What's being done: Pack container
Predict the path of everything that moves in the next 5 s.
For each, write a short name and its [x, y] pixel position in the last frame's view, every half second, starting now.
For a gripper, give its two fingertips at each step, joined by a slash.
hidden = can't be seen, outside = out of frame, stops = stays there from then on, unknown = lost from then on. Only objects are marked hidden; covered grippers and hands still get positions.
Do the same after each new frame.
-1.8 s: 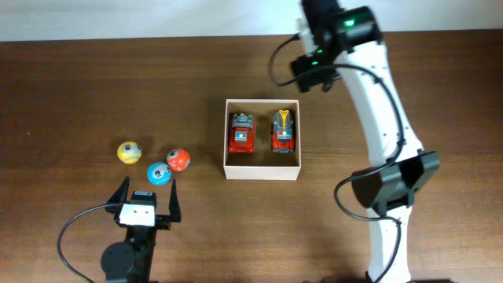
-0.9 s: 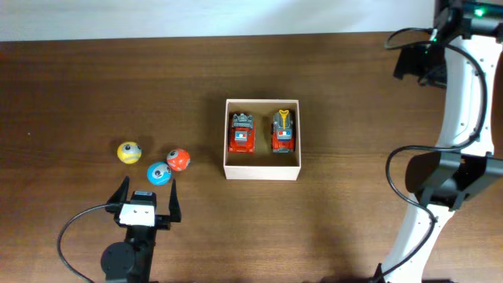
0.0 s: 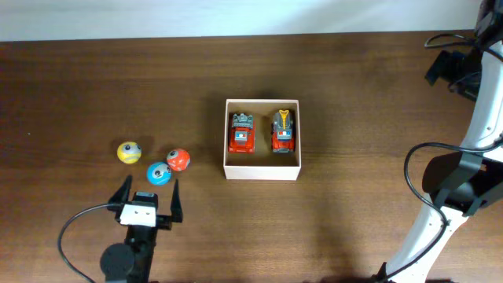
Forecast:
robot's left gripper: [130, 176]/[173, 179] [123, 155]/[168, 160] [130, 121]/[171, 126] [143, 131]/[180, 131] [131, 132]/[169, 127] [105, 144]/[141, 127] [106, 142]/[142, 124] [111, 141]/[144, 122] [114, 158]/[146, 139] [107, 159]/[136, 140] [113, 161]/[142, 142]

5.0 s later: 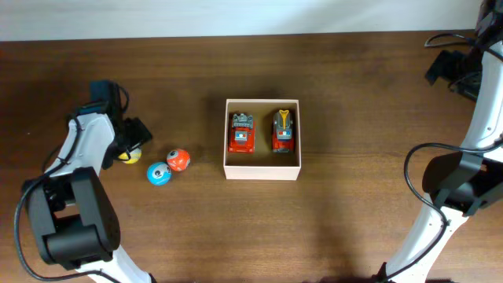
yellow ball: [129, 153] [130, 153] [131, 153] [149, 148] [179, 140] [209, 132] [228, 140] [242, 150] [248, 159] [268, 160] [280, 160]
robot's left gripper: [113, 161]/[142, 142] [118, 160]/[141, 143] [126, 161]/[142, 150] [128, 157]/[142, 147] [146, 118]/[160, 111] [206, 126]/[219, 131] [233, 136]/[246, 146] [232, 146]/[246, 157] [230, 140]/[250, 157] [209, 121]/[235, 133] [148, 127]/[180, 125]

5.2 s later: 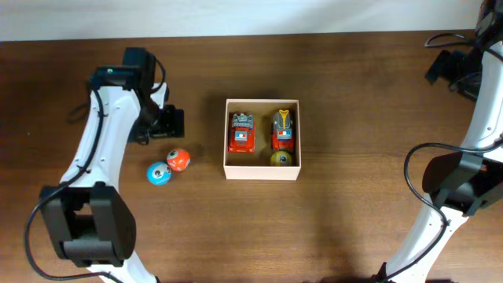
red-orange ball: [178, 160] [178, 160] [178, 160] [178, 160] [180, 160] [182, 159] [182, 148] [198, 132] [234, 128] [265, 143] [264, 156]
robot's left gripper: [149, 140]/[181, 136] [153, 145]/[187, 141] [157, 147]/[190, 152] [162, 154]/[193, 160] [173, 156]/[194, 161] [175, 158]/[191, 162] [176, 153]/[191, 156] [186, 118]/[200, 120] [230, 122]/[241, 129] [269, 134]/[278, 145] [266, 143]/[279, 159]

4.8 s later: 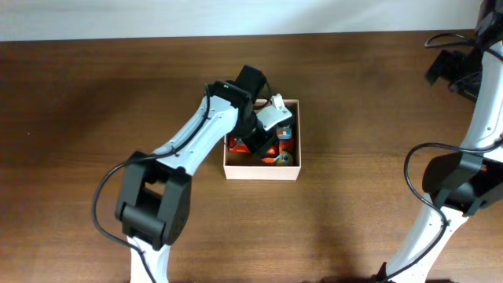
red-orange ball: [269, 153] [258, 160] stops
blue ball: hidden hidden [167, 171] [167, 171] [167, 171] [166, 172] [170, 172] [173, 164] [184, 141] [219, 141] [253, 141]
robot's left gripper: [269, 144]/[277, 154] [267, 135]/[283, 153] [244, 105]/[266, 123] [160, 120]/[192, 122] [156, 160]/[187, 161] [156, 175]/[187, 175] [160, 178]/[183, 178] [164, 175]/[182, 174] [172, 139]/[190, 138] [231, 125]/[247, 131] [251, 136]/[265, 146]

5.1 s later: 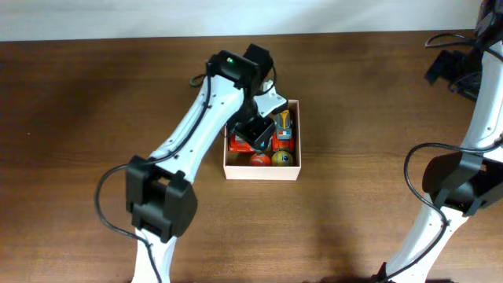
yellow ball: [282, 160] [282, 160] [282, 160] [282, 160] [282, 160] [282, 160] [284, 160] [284, 160] [288, 166] [291, 170] [293, 172]
red-orange ball: [260, 161] [260, 161] [259, 161] [259, 161] [260, 161] [260, 161] [261, 163] [261, 163] [265, 169] [269, 174] [270, 175]
blue ball: [260, 141] [261, 141] [263, 141] [263, 141] [263, 141] [263, 141] [264, 143] [264, 143] [269, 150] [272, 155] [273, 156]
white cardboard box: [263, 139] [263, 139] [263, 139] [263, 139] [263, 139] [263, 139] [263, 139] [263, 139] [267, 146] [271, 152] [272, 153]
red toy truck with grey top: [242, 133] [242, 133] [242, 133] [242, 133] [242, 133] [242, 133] [242, 137] [242, 137] [246, 143] [249, 148] [250, 149]
red toy truck with yellow crane: [283, 131] [283, 131] [284, 130] [284, 130] [284, 129] [284, 129] [284, 129] [284, 129] [288, 135] [292, 140] [292, 141]
robot's left gripper: [251, 139]/[265, 149] [256, 141]/[274, 155] [256, 140]/[275, 156] [262, 121]/[281, 137] [260, 110]/[268, 118] [254, 120]/[260, 126] [251, 126]/[257, 131] [254, 121]/[260, 127] [258, 128]/[263, 134] [265, 136]/[269, 141] [264, 121]/[275, 133]

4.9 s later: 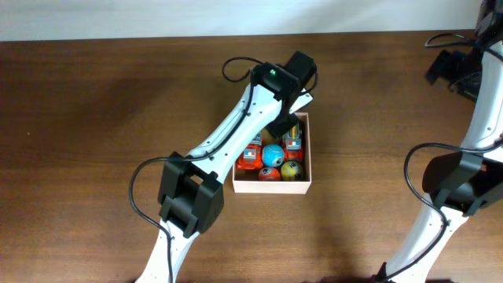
robot's left gripper: [267, 118]/[278, 130] [256, 132]/[269, 143] [248, 148]/[263, 158] [257, 154]/[272, 162] [260, 156]/[273, 163] [252, 116]/[266, 123] [182, 37]/[207, 41] [143, 36]/[189, 38] [142, 44]/[188, 47] outside [114, 38]/[165, 38]

